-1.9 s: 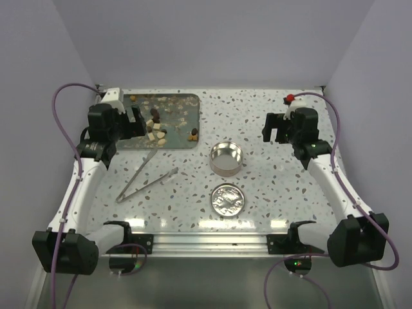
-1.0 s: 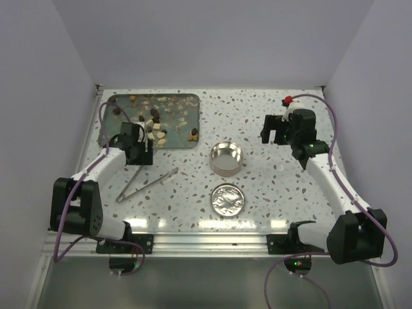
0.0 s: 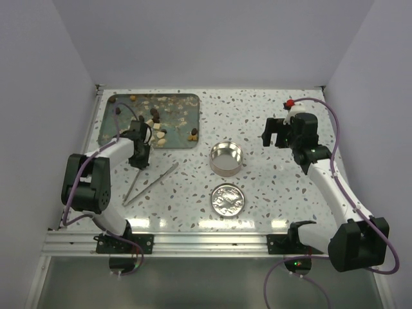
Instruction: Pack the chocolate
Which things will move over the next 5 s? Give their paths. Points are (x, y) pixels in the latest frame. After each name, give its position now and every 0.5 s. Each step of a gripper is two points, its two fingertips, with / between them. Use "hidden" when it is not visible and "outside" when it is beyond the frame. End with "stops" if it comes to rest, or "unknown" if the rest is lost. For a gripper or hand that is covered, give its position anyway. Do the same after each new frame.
metal tongs: (145, 178) (150, 173) (154, 169) (158, 159) (158, 158) (158, 158) (158, 158) (157, 158) (156, 158) (156, 149) (156, 129)
robot's left gripper: (141, 168)/(143, 168) (143, 163)/(144, 163) (146, 155)/(147, 155) (146, 150)/(153, 149) (139, 150)/(159, 147) (145, 167)/(164, 164) (148, 170)/(167, 167) (148, 166)/(165, 165) (148, 167)/(165, 167) (150, 162)/(161, 162) (152, 145)/(163, 146)

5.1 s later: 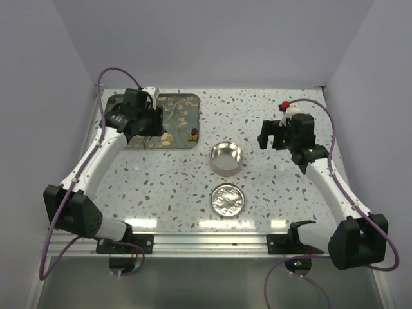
metal tongs: (155, 123) (142, 124) (146, 128) (148, 130) (147, 127) (170, 130) (200, 143) (206, 152) (196, 148) (165, 138) (144, 136)
white chocolate square: hidden (156, 126) (156, 126) (156, 126) hidden hidden hidden (223, 160) hidden hidden hidden
robot's left gripper: (152, 131)/(163, 132) (141, 136)/(152, 135) (144, 143)/(153, 143) (146, 143)/(155, 143) (149, 138)/(153, 139) (168, 134)/(172, 135) (199, 148)/(203, 151) (201, 158)/(207, 162) (196, 156)/(203, 161) (151, 142)/(160, 142) (142, 148)/(150, 148)

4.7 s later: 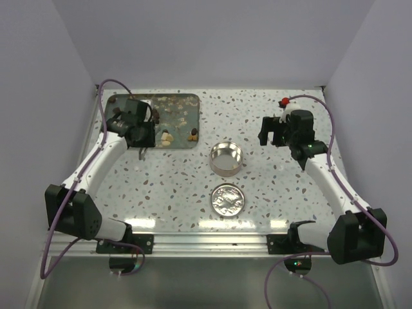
metal tongs: (146, 134) (141, 138) (140, 141) (141, 139) (140, 137) (147, 138) (181, 147) (206, 152) (199, 139) (174, 130) (155, 129)
small dark chocolate: hidden hidden hidden hidden hidden (156, 123) (195, 146) (221, 164) (218, 167) stops
robot's left gripper: (145, 144)/(154, 144) (141, 152)/(149, 151) (140, 152)/(147, 151) (143, 147)/(150, 147) (141, 147)/(147, 146) (146, 143)/(151, 143) (202, 154)/(206, 156) (202, 158)/(209, 162) (196, 143)/(203, 146) (155, 133)/(162, 133) (154, 142)/(161, 142)
robot's right gripper: (259, 135)/(281, 133) (259, 135)/(281, 133) (259, 135)/(281, 133) (259, 135)/(281, 133) (260, 135)/(281, 133) (259, 131)/(280, 129) (258, 127)/(280, 125) stops

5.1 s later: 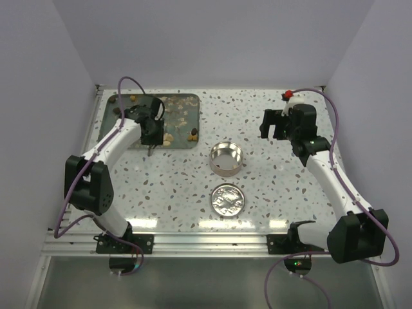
metal tongs: (154, 131) (151, 133) (149, 130) (150, 127) (175, 135) (192, 140) (177, 134) (161, 129) (140, 137) (133, 138) (129, 139)
oval dark chocolate: hidden hidden hidden hidden hidden (221, 137) (226, 148) (230, 158) stops
robot's left gripper: (154, 145)/(160, 145) (148, 144)/(155, 144) (148, 144)/(155, 143) (149, 143)/(154, 143) (166, 135)/(171, 136) (202, 154)/(207, 157) (201, 154)/(207, 158) (160, 135)/(168, 136) (138, 151)/(146, 151) (125, 155)/(133, 154) (127, 153)/(136, 153)

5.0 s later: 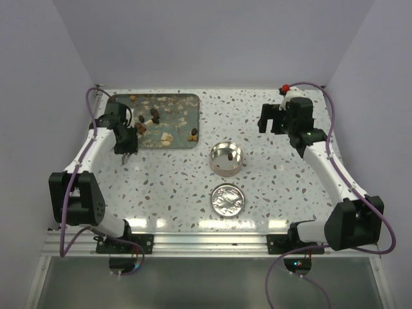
metal tongs: (129, 139) (130, 140) (133, 138) (145, 143) (187, 148) (202, 151) (183, 142) (161, 135) (143, 136) (136, 136) (138, 134)
brown chocolate square: (142, 129) (142, 129) (140, 127) (155, 126) (206, 132) (224, 140) (223, 147) (220, 153) stops
robot's left gripper: (128, 153)/(136, 153) (128, 152)/(137, 152) (131, 148)/(137, 148) (139, 148)/(142, 148) (181, 154)/(185, 155) (199, 156)/(204, 158) (198, 156)/(205, 159) (148, 141)/(156, 141) (135, 151)/(142, 151) (135, 151)/(143, 151) (135, 148)/(144, 148)

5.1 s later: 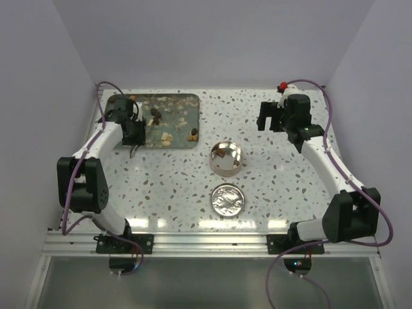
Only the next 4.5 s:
metal tongs: (138, 134) (140, 133) (148, 143) (179, 149) (209, 156) (209, 161) (196, 151) (166, 135) (154, 138) (152, 140)
white chocolate rectangle: (150, 122) (147, 122) hidden hidden (232, 140) (229, 152) (228, 161) stops
robot's left gripper: (136, 145)/(145, 145) (139, 142)/(144, 142) (139, 151)/(143, 151) (177, 146)/(181, 148) (207, 160)/(211, 163) (204, 166)/(209, 170) (201, 164)/(207, 167) (156, 142)/(163, 143) (150, 149)/(158, 150) (147, 151)/(156, 151)

